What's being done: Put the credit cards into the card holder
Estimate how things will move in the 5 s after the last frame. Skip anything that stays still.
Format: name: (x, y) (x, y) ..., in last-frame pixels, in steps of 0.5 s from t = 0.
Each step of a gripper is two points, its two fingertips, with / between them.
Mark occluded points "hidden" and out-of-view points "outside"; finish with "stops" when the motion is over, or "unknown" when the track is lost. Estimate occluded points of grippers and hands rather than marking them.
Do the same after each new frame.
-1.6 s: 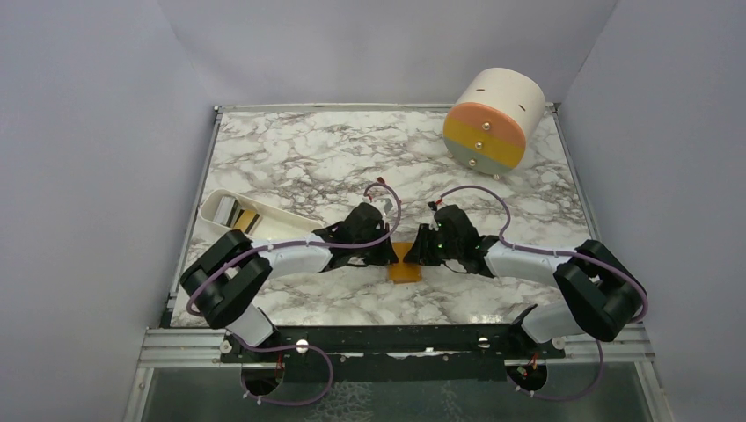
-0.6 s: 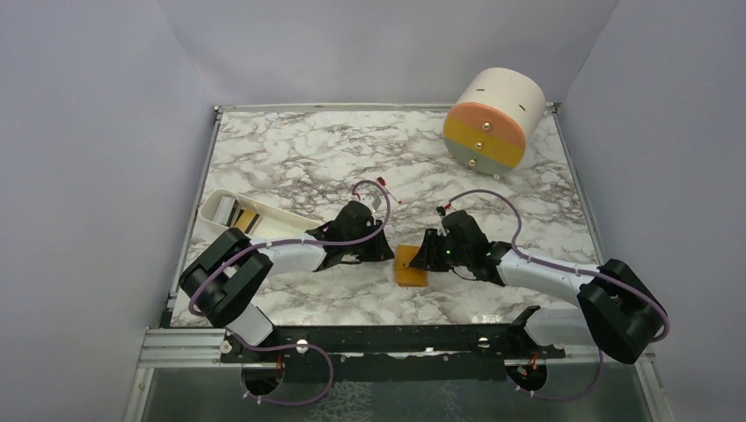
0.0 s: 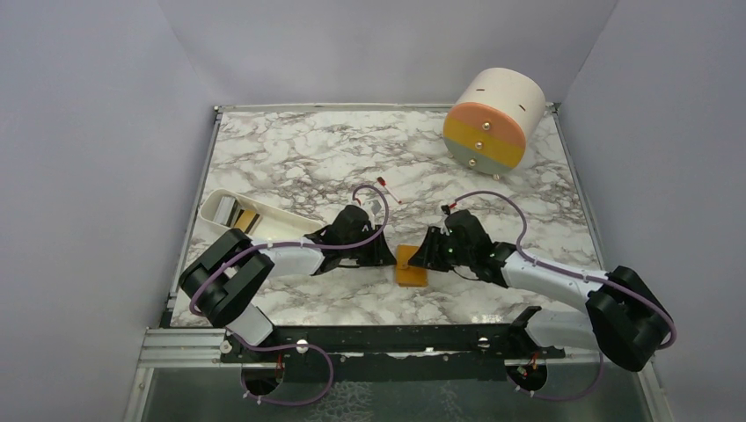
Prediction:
robot's left gripper: (392, 261)/(396, 261) (393, 263)/(396, 263) (393, 264)/(397, 264) (393, 263)/(398, 262) (394, 260)/(400, 260) (394, 261)/(400, 261) (394, 261)/(399, 260) (394, 254)/(399, 254) (394, 254)/(399, 254) (396, 256)/(401, 256) (406, 253)/(411, 254)

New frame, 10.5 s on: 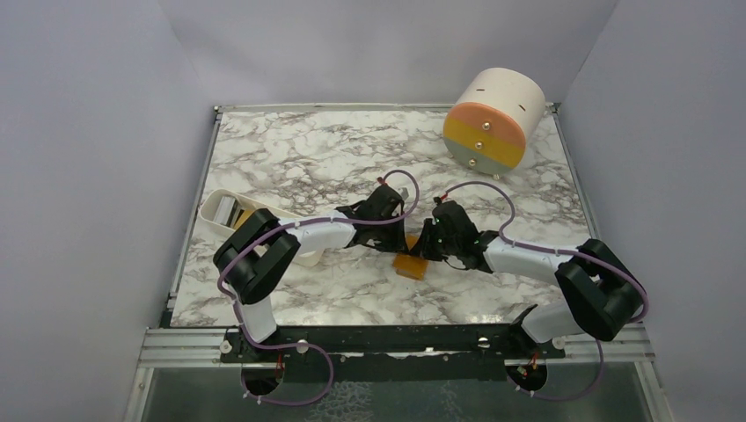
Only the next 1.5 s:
robot's left gripper: (406, 251)/(406, 251) (395, 236)/(405, 237) (373, 193)/(404, 198) (354, 198)/(385, 204)
robot's right gripper: (411, 254)/(412, 254) (417, 245)/(431, 245) (437, 203)/(467, 207) (443, 215)/(473, 217)

